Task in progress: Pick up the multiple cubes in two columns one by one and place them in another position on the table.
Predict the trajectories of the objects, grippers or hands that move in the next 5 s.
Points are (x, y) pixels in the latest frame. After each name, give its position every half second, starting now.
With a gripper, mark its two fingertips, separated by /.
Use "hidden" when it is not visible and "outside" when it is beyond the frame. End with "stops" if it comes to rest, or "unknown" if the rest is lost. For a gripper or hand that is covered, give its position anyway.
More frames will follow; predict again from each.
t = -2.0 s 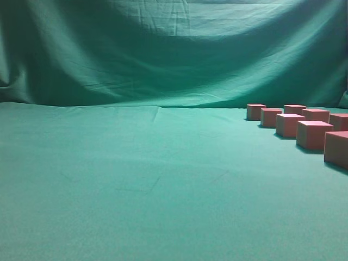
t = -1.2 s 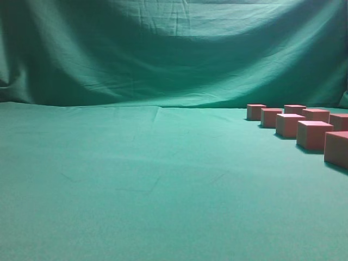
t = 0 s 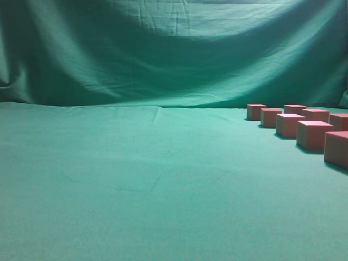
pink cube: (343, 150) (343, 150) (343, 150) (343, 150) (326, 124) (306, 91) (285, 58) (253, 87) (221, 116) (214, 124) (214, 124)
black robot gripper: outside outside outside (333, 118)/(347, 114) (313, 103)/(334, 99) (289, 85)/(316, 79) (265, 66)/(298, 60) (237, 94)/(264, 89) (208, 122)/(231, 118) outside outside

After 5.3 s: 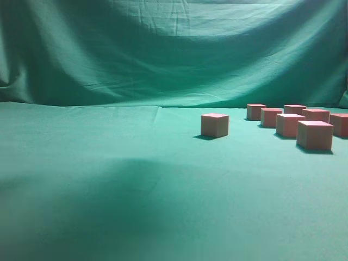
pink cube: hidden hidden hidden hidden hidden (189, 60) (182, 83) (178, 108) (181, 118) (180, 122) (178, 122)
black robot gripper: outside outside outside outside outside (179, 65)/(196, 61) (174, 88)/(187, 84) (172, 113)/(183, 109) (175, 124)/(186, 120) (174, 127)/(185, 123) (166, 100)/(186, 93)

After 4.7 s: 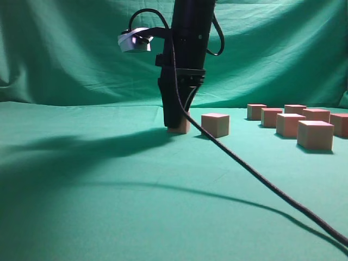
pink cube: (315, 135) (315, 135) (315, 135) (315, 135) (315, 135) (313, 133) (268, 67) (190, 55) (146, 94) (144, 114) (147, 120)
black robot gripper: (172, 127)/(184, 123) (163, 76)/(187, 70) outside outside outside (288, 132)/(338, 132) (249, 70)/(284, 65) (174, 59)/(202, 53) (132, 98)/(156, 94) (132, 118)/(154, 115) (135, 123)/(157, 121)

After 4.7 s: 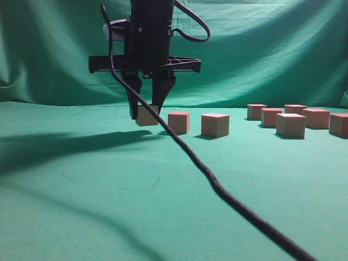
pink cube: (147, 115) (147, 123) stops
pink cube: hidden hidden hidden hidden hidden hidden hidden hidden (268, 40) (187, 67) (131, 96)
black robot gripper: (134, 119)/(157, 116) (135, 127)/(157, 125) outside outside outside outside outside outside (250, 46)/(283, 36) (170, 74)/(198, 65) (116, 105)/(139, 96)

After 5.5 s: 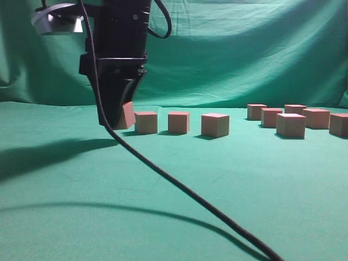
pink cube: (121, 116) (122, 127) (123, 128) (125, 129) (125, 129) (125, 129) (125, 129) (125, 129) (125, 129) hidden hidden
pink cube: (290, 126) (290, 126) (290, 126) (290, 126) (290, 126) (290, 126) (290, 126) (290, 126) (280, 80) (238, 86) (189, 104)
black robot gripper: (108, 126)/(126, 116) (110, 137)/(127, 127) (107, 136)/(126, 125) (91, 63)/(120, 60) outside (273, 73)/(324, 74) (267, 98)/(312, 98) (272, 127)/(305, 127) (264, 87)/(293, 81) (221, 93)/(249, 85) (172, 111)/(199, 102)

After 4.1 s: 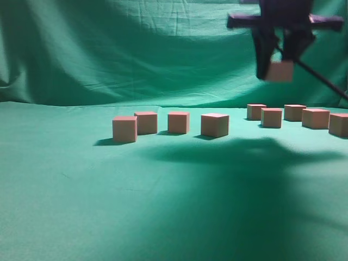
pink cube: (278, 71) (230, 89) (181, 107) (132, 124) (134, 131) (138, 136) stops
pink cube: (343, 125) (343, 125) (343, 125) (343, 125) (343, 125) (343, 125) (343, 125) (343, 125) (343, 125) (313, 109) (255, 79)
black robot gripper: (262, 78)/(291, 71) (213, 96)/(241, 88) (164, 114)/(191, 105) (115, 132)/(141, 122) (109, 126)/(151, 114) (105, 119)/(164, 105) (148, 22)/(195, 19) (325, 54)/(342, 53) (325, 101)/(347, 102) (294, 109)/(319, 109) (241, 80)/(264, 77)

